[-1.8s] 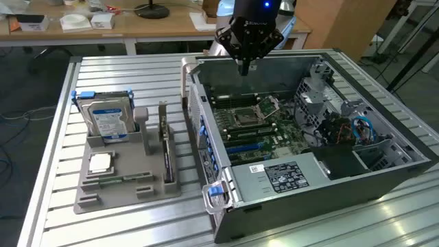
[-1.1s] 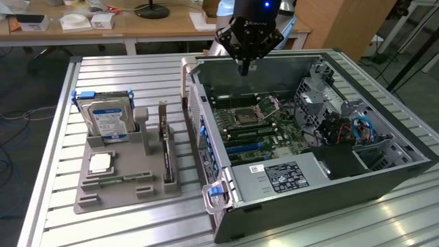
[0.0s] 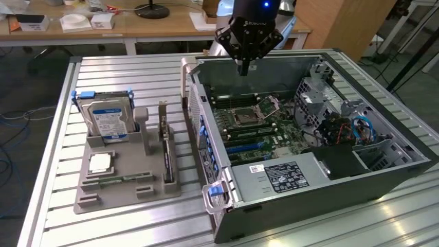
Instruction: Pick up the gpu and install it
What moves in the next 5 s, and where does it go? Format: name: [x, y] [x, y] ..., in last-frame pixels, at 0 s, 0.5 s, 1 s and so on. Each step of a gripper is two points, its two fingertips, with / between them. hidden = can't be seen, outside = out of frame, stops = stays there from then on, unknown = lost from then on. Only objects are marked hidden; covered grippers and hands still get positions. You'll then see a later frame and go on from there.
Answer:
gripper: [241, 74]/[241, 74] [239, 74]/[238, 74] [236, 75]/[236, 75] [234, 75]/[234, 75] [231, 76]/[231, 76] [229, 76]/[229, 76] [228, 76]/[227, 76] [226, 77]/[226, 77] [224, 77]/[224, 77] [220, 77]/[220, 77] [216, 78]/[215, 78]

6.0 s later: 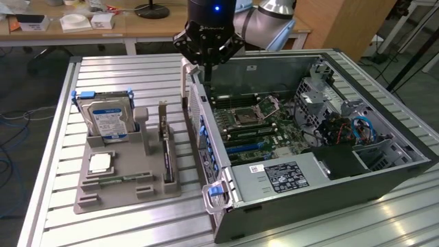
gripper: [206, 79]/[206, 79] [201, 80]/[201, 80] [197, 81]/[197, 81] [192, 81]/[192, 81] [188, 82]/[187, 82] [184, 83]/[183, 83] [179, 84]/[179, 84] [176, 86]/[175, 86] [172, 88]/[171, 88] [167, 90]/[167, 90] [162, 91]/[162, 91]

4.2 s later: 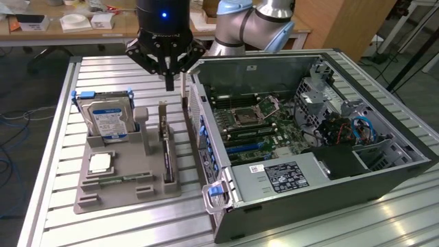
gripper: [170, 89]/[170, 89] [165, 90]/[165, 90] [161, 91]/[161, 91] [161, 91]/[161, 91] [161, 91]/[161, 91] [162, 91]/[161, 91] [166, 91]/[156, 92] [171, 90]/[151, 91] [171, 90]/[151, 91] stops

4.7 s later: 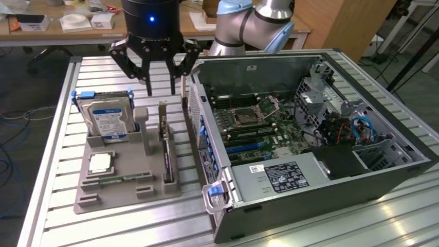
gripper: [172, 93]/[151, 94] [172, 94]/[151, 96] [172, 94]/[151, 96] [172, 95]/[151, 96] [172, 96]/[152, 97] [173, 97]/[152, 98] [173, 99]/[152, 100] [173, 100]/[152, 102] [173, 102]/[152, 103] stops

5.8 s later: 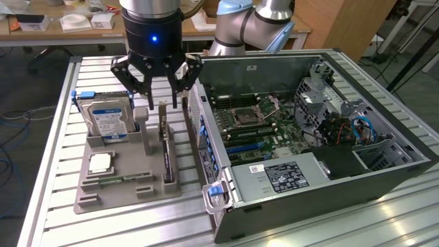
gripper: [174, 106]/[153, 107] [174, 107]/[153, 109] [174, 108]/[153, 110] [174, 110]/[153, 111] [174, 111]/[154, 112] [174, 112]/[154, 114] [174, 114]/[154, 115] [174, 115]/[154, 117] [174, 117]/[154, 118] stops

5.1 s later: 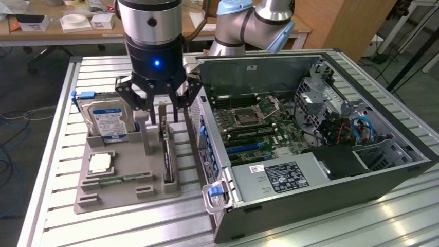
gripper: [175, 120]/[155, 121] [175, 121]/[155, 123] [175, 122]/[155, 124] [175, 124]/[155, 125] [175, 125]/[156, 127] [175, 127]/[156, 128] [175, 128]/[156, 130] [175, 129]/[156, 131] [175, 131]/[156, 132] stops

